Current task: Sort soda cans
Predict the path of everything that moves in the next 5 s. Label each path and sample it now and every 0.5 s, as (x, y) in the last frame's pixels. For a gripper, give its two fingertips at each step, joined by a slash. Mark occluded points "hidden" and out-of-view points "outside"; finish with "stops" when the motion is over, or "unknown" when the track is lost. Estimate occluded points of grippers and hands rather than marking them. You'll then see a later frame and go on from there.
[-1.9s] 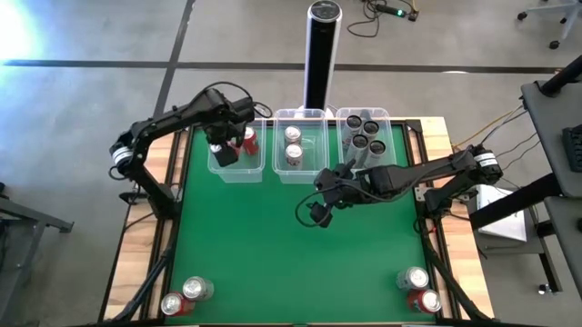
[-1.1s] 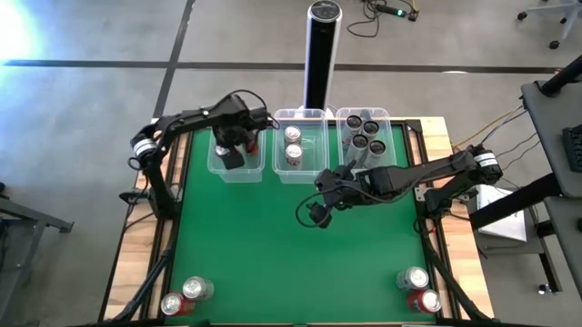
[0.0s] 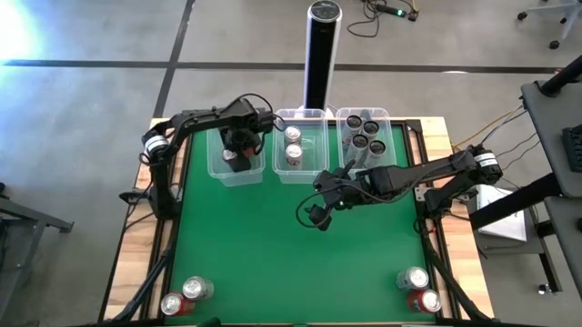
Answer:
left gripper: (254, 153)/(231, 154) (256, 151)/(228, 150) (262, 126)/(236, 124) (269, 110)/(245, 109) (276, 109)/(251, 108) (257, 146)/(234, 150) (223, 210)/(201, 221) (188, 274)/(167, 292) (188, 286)/(169, 307) (187, 291)/(171, 314) (185, 292)/(172, 316)
right gripper: (354, 161)/(329, 174) (354, 161)/(329, 174) (354, 160)/(330, 173) (356, 160)/(330, 173) (356, 161)/(330, 175) (352, 171)/(327, 183) (345, 187)/(323, 193) (338, 203)/(318, 203) (342, 201)/(320, 202) stops

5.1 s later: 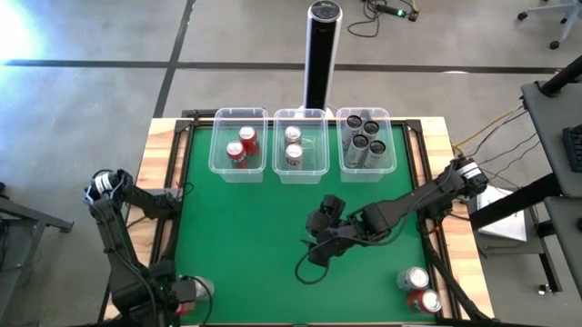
red soda can: (177, 304) (177, 304) (177, 305) (176, 306) hidden (204, 190) (220, 122) (232, 119) (233, 122) (232, 128) (232, 134)
left gripper: (185, 292)/(172, 316) (184, 293)/(173, 315) (182, 295)/(174, 315) (180, 281)/(171, 301) (189, 238)/(178, 259) (211, 182)/(199, 200) (228, 116)/(211, 130) (242, 119)/(224, 126) (246, 124)/(225, 128) (248, 125)/(225, 131) (250, 125)/(225, 133)
right gripper: (344, 203)/(322, 205) (343, 203)/(322, 206) (343, 203)/(322, 206) (343, 202)/(322, 205) (344, 199)/(322, 203) (344, 197)/(321, 202) (343, 193)/(317, 200) (330, 170)/(303, 183) (329, 165)/(302, 180) (330, 167)/(303, 182) (331, 170)/(304, 185)

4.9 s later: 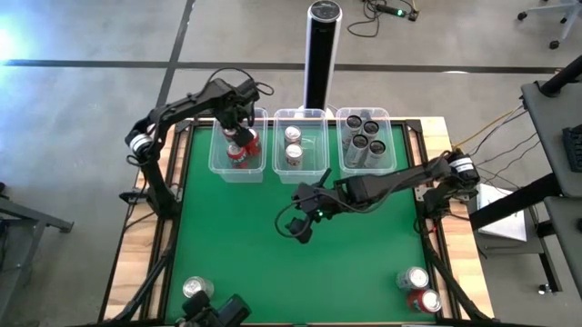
left gripper: (250, 125)/(226, 133) (252, 124)/(222, 133) (252, 123)/(221, 130) (247, 139)/(235, 157) (243, 156)/(249, 184) (258, 193)/(259, 224) (264, 209)/(263, 239) (268, 219)/(266, 248) (271, 225)/(267, 254) stops
right gripper: (330, 168)/(304, 183) (334, 179)/(306, 193) (336, 183)/(307, 193) (350, 169)/(323, 182) (364, 156)/(338, 171) (403, 236)/(388, 255) (413, 264)/(402, 284) (417, 278)/(406, 300) (419, 288)/(410, 311) (420, 291)/(413, 313) (421, 298)/(415, 319)

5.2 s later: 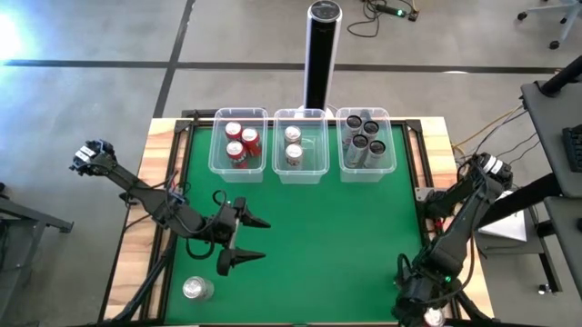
red soda can: (426, 313) (355, 299) (327, 265) (309, 242) (306, 234) (307, 226) (306, 224) stops
left gripper: (271, 226)/(266, 255) (256, 217)/(251, 245) (240, 207)/(239, 233) (228, 200)/(231, 224) (228, 198)/(232, 223) (234, 202)/(238, 228) (242, 207)/(247, 232) (252, 209)/(256, 233) (283, 191)/(292, 215) (303, 197)/(308, 221) (305, 206)/(302, 232)
right gripper: (422, 302)/(416, 322) (359, 287)/(348, 310) (334, 255)/(317, 273) (319, 233)/(298, 249) (318, 225)/(295, 240) (319, 218)/(294, 231) (323, 192)/(297, 208) (325, 151)/(302, 176) (355, 136)/(331, 157) (392, 139)/(368, 153) (404, 155)/(379, 165)

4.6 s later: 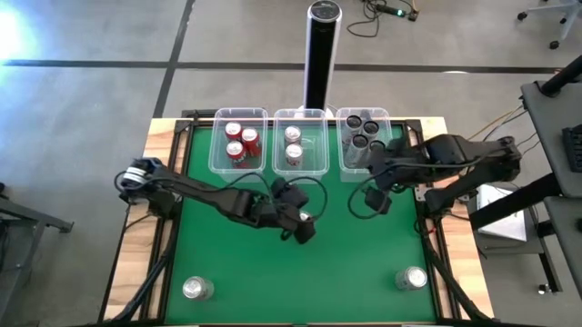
red soda can: (302, 224) (302, 224) (302, 224) (302, 224) hidden hidden (249, 143) (252, 148) (251, 150) stops
left gripper: (306, 200)/(309, 223) (304, 208)/(300, 234) (304, 212)/(298, 235) (305, 214)/(297, 234) (305, 210)/(299, 230) (286, 182)/(281, 202) (254, 137)/(247, 157) (256, 141)/(247, 161) stops
right gripper: (400, 140)/(376, 153) (405, 159)/(380, 169) stops

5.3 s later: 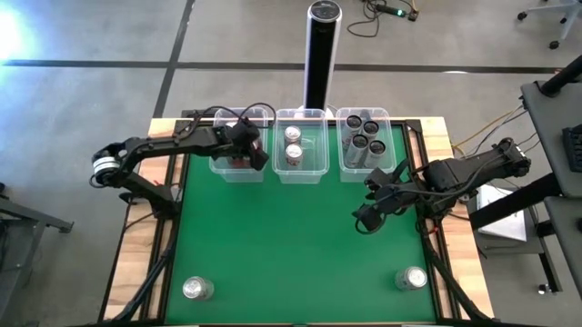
left gripper: (256, 143)/(244, 163) (256, 135)/(240, 158) (242, 165)/(229, 193) (223, 214)/(215, 247) (211, 243)/(203, 276) (201, 269)/(192, 301) (200, 276)/(192, 303) (203, 277)/(196, 299) (234, 249)/(226, 270) (265, 221)/(257, 242) (294, 194)/(286, 215)
right gripper: (406, 160)/(376, 172) (406, 160)/(376, 172) (393, 163)/(366, 175) (374, 167)/(352, 179) (364, 189)/(342, 201) (356, 213)/(332, 226) (354, 215)/(330, 228) (354, 214)/(330, 227) (365, 214)/(341, 227) (376, 213)/(353, 226) (387, 213)/(364, 226)

